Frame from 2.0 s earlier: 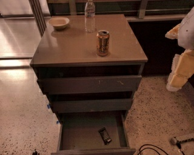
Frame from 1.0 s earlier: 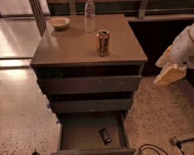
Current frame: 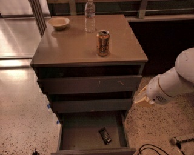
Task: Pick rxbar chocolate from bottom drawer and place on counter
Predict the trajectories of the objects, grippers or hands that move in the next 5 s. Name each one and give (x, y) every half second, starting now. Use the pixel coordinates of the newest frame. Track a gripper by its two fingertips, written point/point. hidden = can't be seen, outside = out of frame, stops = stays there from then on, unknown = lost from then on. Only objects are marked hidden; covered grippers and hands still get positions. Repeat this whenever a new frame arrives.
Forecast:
robot gripper: (134, 101)/(135, 103) (133, 101)/(134, 103) (125, 106)/(126, 108) (113, 114)/(113, 116) (109, 116)/(109, 118) (107, 122)/(108, 124) (104, 129)/(104, 130) (103, 132)/(103, 133) (104, 134)/(104, 135) (104, 136)/(105, 137) (105, 135)/(105, 136)

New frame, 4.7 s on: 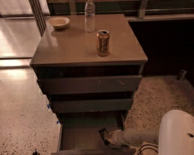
robot gripper: (105, 137)/(105, 138) (105, 134)/(105, 136) (105, 132)/(106, 134) (105, 131)/(106, 133) (104, 132)/(105, 134) (105, 130)/(105, 137) (105, 129)/(105, 139) (106, 126)/(105, 142) (109, 123)/(106, 146) (107, 123)/(105, 145) (107, 123)/(105, 145)

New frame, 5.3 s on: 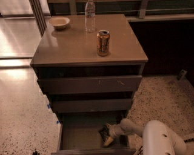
black rxbar chocolate bar: (105, 136) (105, 136) (105, 135) (104, 135) (104, 135) (103, 135) (102, 135) (100, 134) (98, 133) (96, 130) (97, 126)
robot gripper: (106, 124)/(104, 146) (105, 125)/(104, 147) (105, 125)/(103, 145) (104, 126)/(103, 143) (102, 130)/(102, 139) (102, 130)/(101, 139) (101, 130)/(101, 140) (98, 129)/(99, 139) (95, 127)/(97, 138) (94, 125)/(96, 136) (94, 121)/(96, 132)

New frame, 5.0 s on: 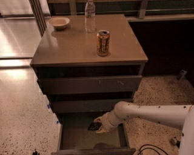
black rxbar chocolate bar: (97, 126) (97, 122) (96, 114) (95, 102) (93, 100) (96, 90) (97, 71) (104, 61) (103, 78) (100, 130) (99, 129)
robot gripper: (94, 121)/(96, 132) (94, 117)/(96, 128) (93, 108)/(95, 120) (92, 98)/(94, 108) (92, 98)/(93, 102) (93, 88)/(94, 91) (95, 67)/(96, 71) (99, 48)/(100, 52) (101, 47)/(102, 50) (107, 43)/(108, 46) (109, 42)/(110, 45)

